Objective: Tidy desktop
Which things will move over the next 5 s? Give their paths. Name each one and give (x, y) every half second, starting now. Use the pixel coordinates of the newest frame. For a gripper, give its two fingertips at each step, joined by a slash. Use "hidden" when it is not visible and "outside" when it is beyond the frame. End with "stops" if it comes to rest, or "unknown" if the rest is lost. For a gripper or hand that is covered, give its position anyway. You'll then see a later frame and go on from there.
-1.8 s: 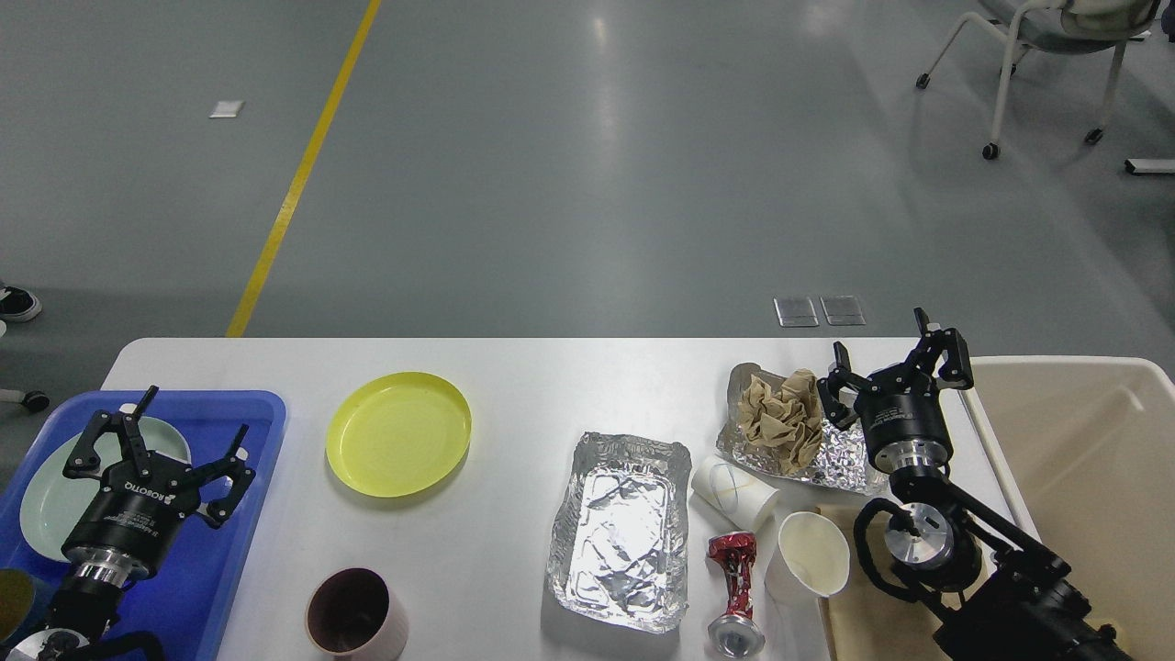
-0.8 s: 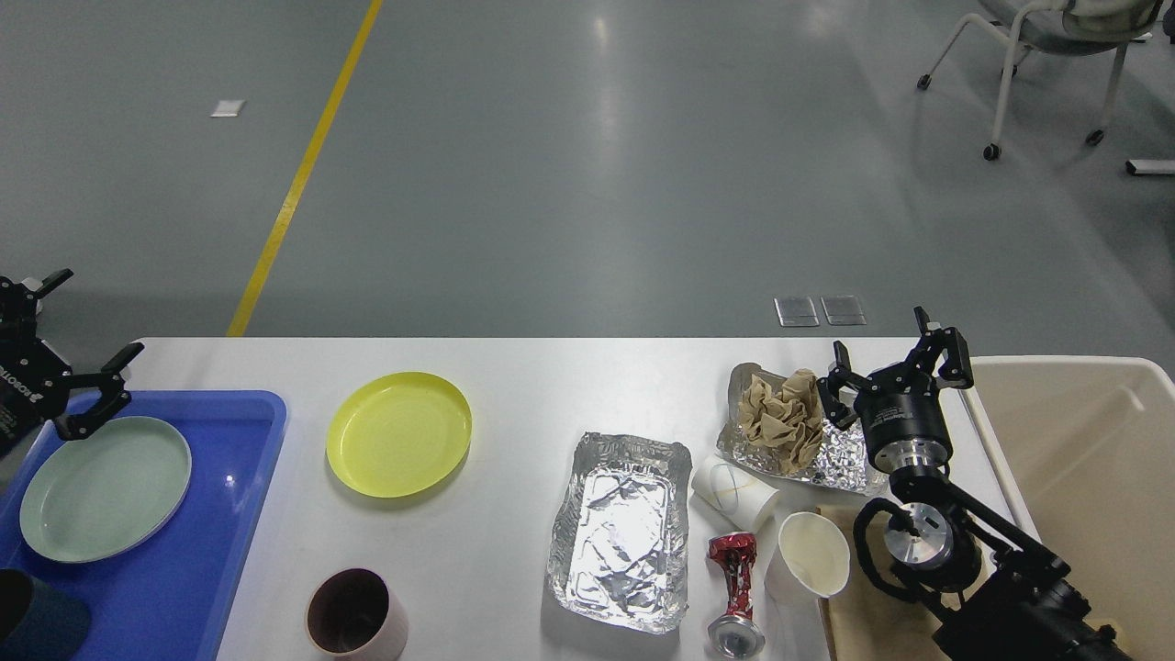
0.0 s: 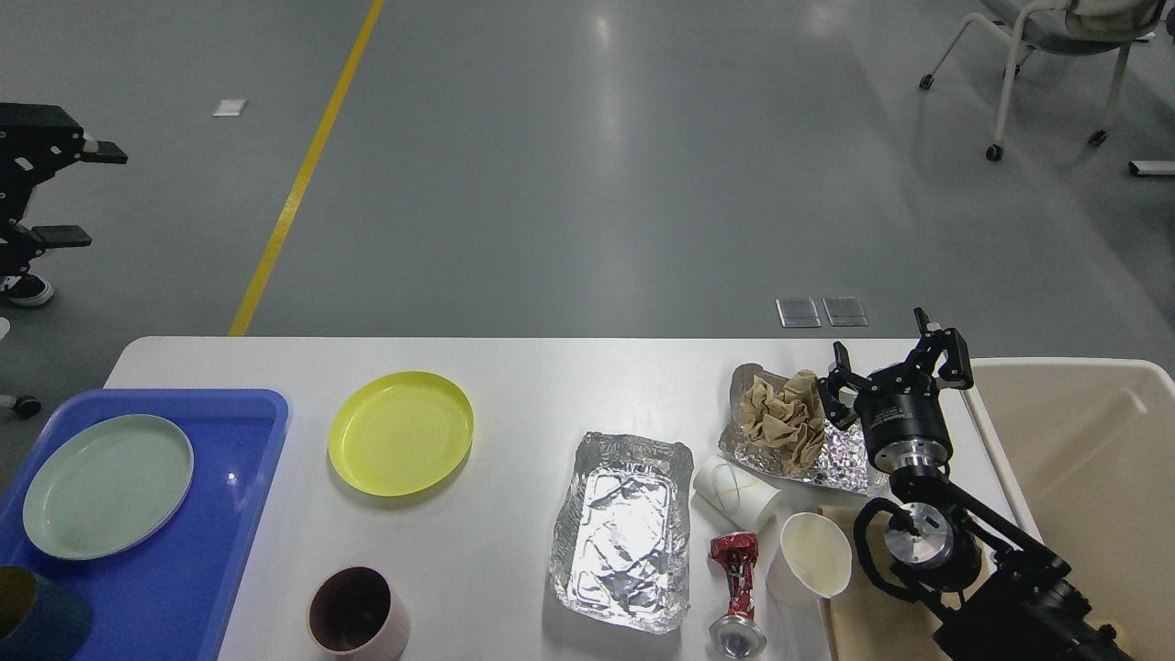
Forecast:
pink mug: (358, 619) (358, 619) (358, 619) (358, 619) (358, 619) (358, 619) (358, 619) (358, 619) (356, 617) (339, 608) (289, 555)
robot's left gripper: (116, 160)/(83, 235) (227, 132)/(127, 147) (328, 202)/(214, 196) (316, 240)/(193, 270) (342, 352)/(236, 373) (325, 544)/(248, 544) (356, 594)/(287, 590) (363, 610)/(297, 604) (327, 627)/(323, 627) (311, 611)/(311, 611) (250, 554)/(250, 554)

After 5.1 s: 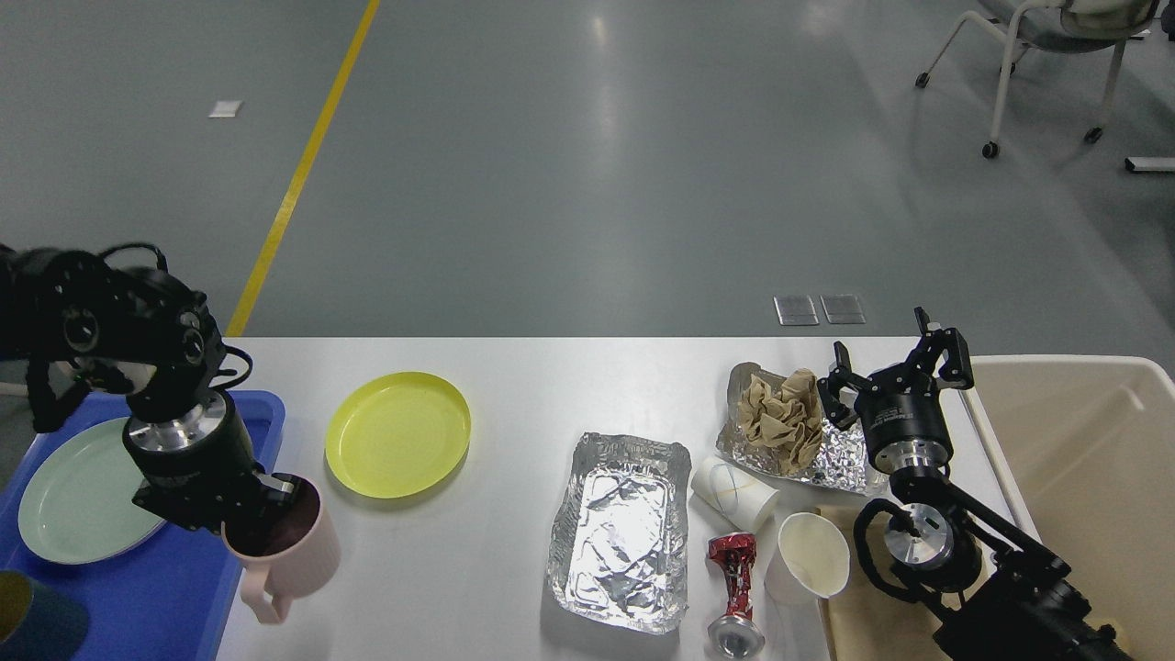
pink mug: (281, 542) (241, 368) (181, 439) (122, 511) (98, 568) (123, 593) (140, 606) (144, 606) stops
robot's left gripper: (241, 536)/(241, 536) (224, 343)/(224, 343) (155, 357)/(155, 357) (59, 506)/(59, 506) (70, 597)/(70, 597) (93, 615)/(93, 615) (137, 590)/(50, 624) (143, 580)/(56, 614) (115, 536)/(16, 565) (165, 324)/(57, 333) (341, 255)/(222, 265)

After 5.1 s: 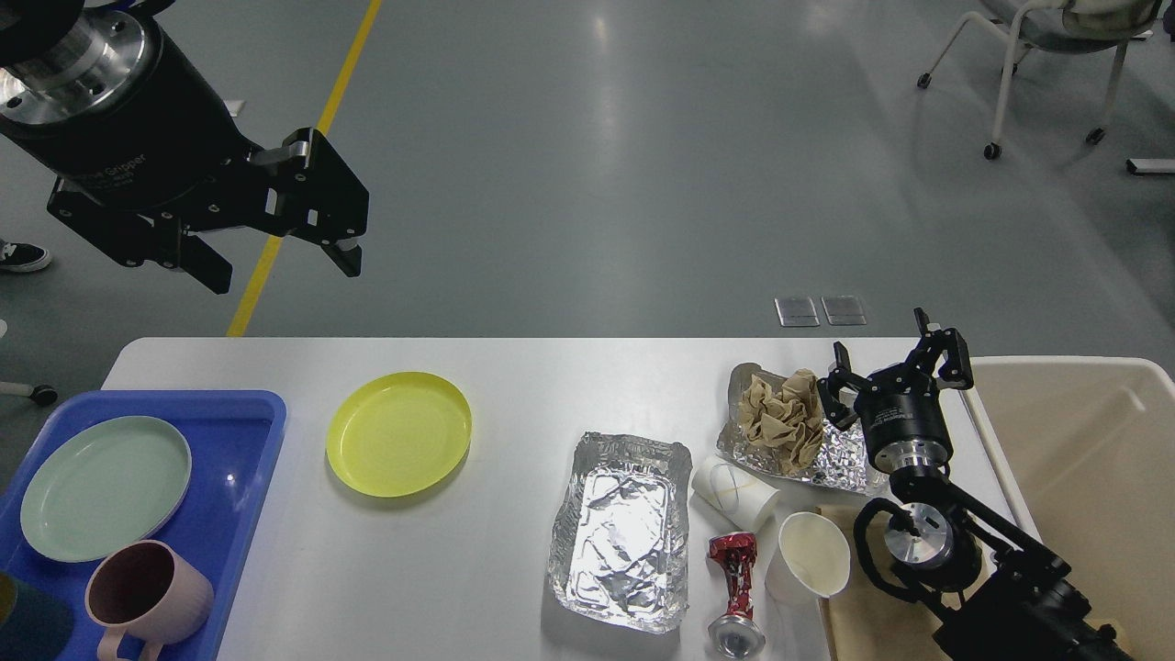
yellow plate: (398, 435) (398, 435) (398, 435) (398, 435) (398, 435) (398, 435) (398, 435) (402, 433) (411, 440) (400, 412) (379, 330)
robot's left gripper: (352, 256)/(231, 269) (330, 299)/(226, 322) (314, 402)/(240, 437) (325, 456)/(274, 511) (340, 447)/(291, 494) (349, 463)/(319, 489) (355, 473)/(340, 487) (351, 482)/(348, 484) (355, 490)/(355, 490) (329, 452)/(329, 452) (273, 351)/(273, 351)

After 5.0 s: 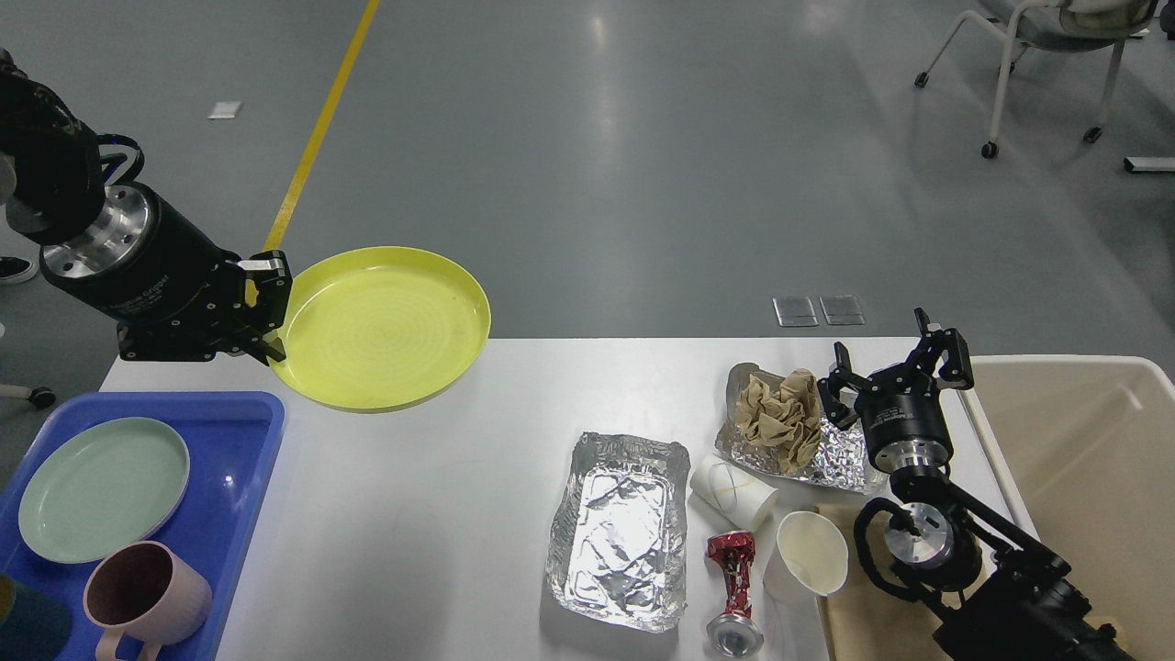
yellow plate: (378, 329) (250, 309) (101, 367) (79, 439) (92, 456) (105, 471) (112, 479) stops
robot's left gripper: (273, 351)/(273, 351) (162, 342)/(162, 342) outside outside (2, 509)/(2, 509) (31, 471)/outside (33, 416)/outside (19, 286)/outside (117, 142)/(82, 215) (181, 95)/(231, 174) (275, 231)/(346, 267)

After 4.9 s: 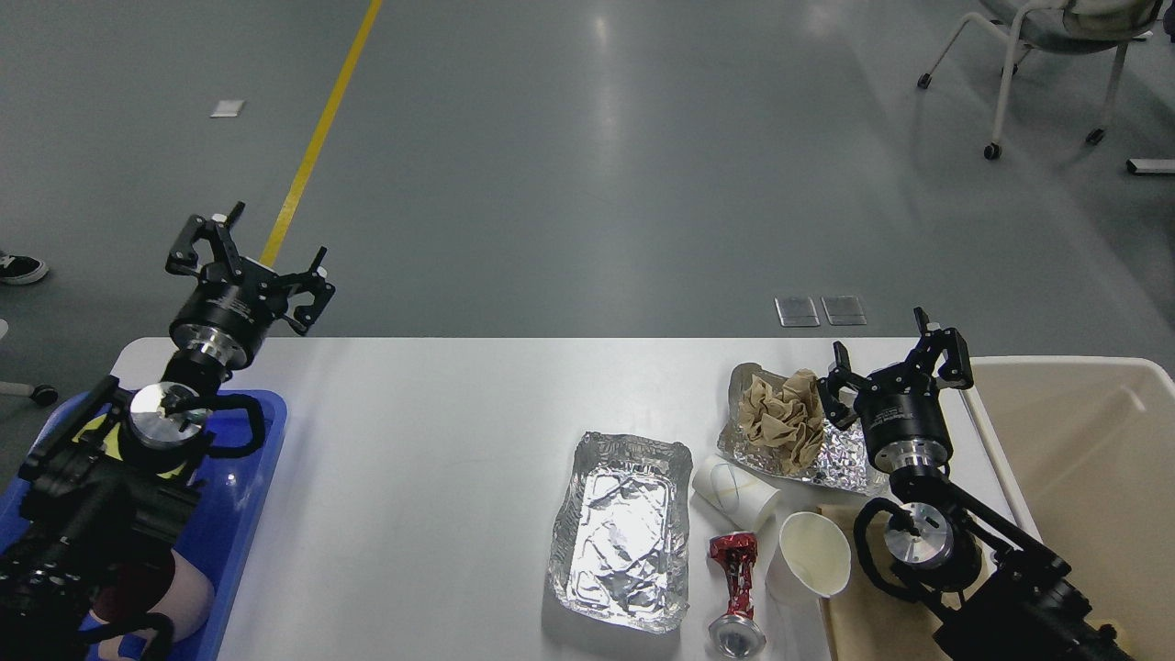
robot's left gripper: (254, 209)/(325, 250) (289, 255)/(361, 284) (256, 270)/(332, 302) (263, 317)/(340, 347) (254, 337)/(333, 367) (203, 320)/(286, 344) (215, 316)/(298, 338) stops
robot's right gripper: (917, 309)/(845, 340) (917, 309)/(845, 340) (917, 309)/(845, 340) (917, 309)/(845, 340) (917, 309)/(845, 341) (917, 309)/(845, 340) (917, 309)/(845, 340) (917, 309)/(845, 340) (920, 308)/(847, 339) (1026, 276)/(942, 305) (998, 335)/(929, 374)

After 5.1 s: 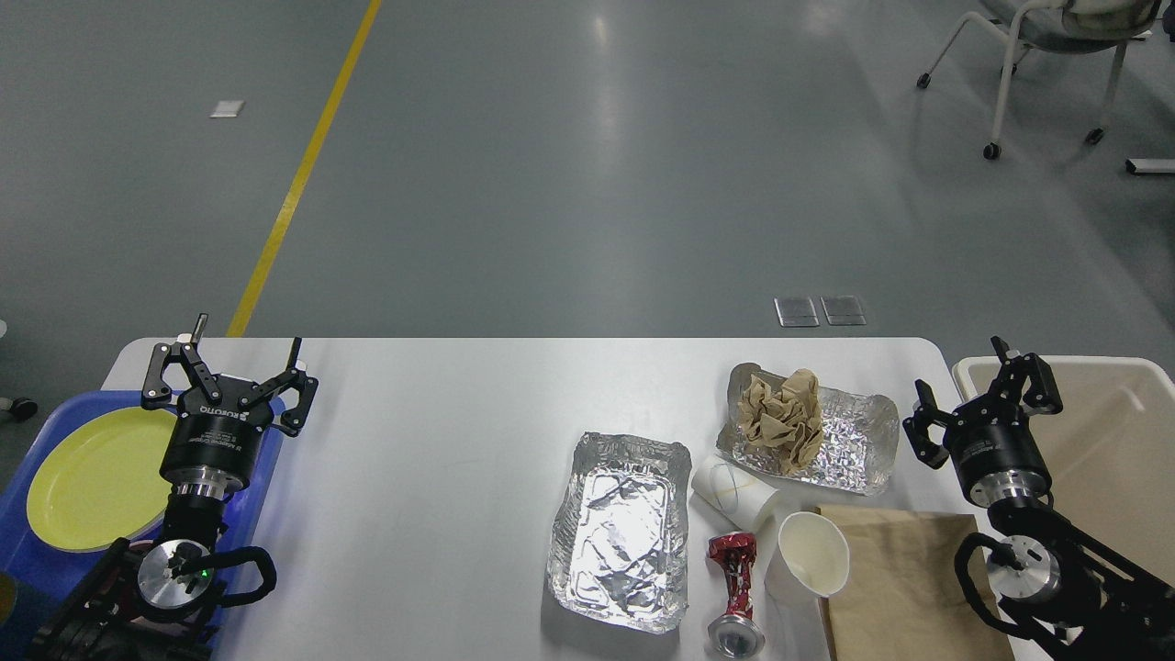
flat brown paper bag: (913, 589) (913, 589) (913, 589) (913, 589) (913, 589) (913, 589) (913, 589) (912, 590) (913, 592) (933, 597) (936, 595)
robot's right gripper: (996, 338)/(927, 378) (963, 315)/(896, 356) (981, 281)/(914, 327) (850, 189)/(861, 251) (752, 296)/(837, 312) (841, 405)/(955, 396) (926, 454)/(1034, 464) (951, 585)/(1042, 583) (929, 611)/(1009, 613) (975, 625)/(975, 625) (971, 617)/(971, 617)

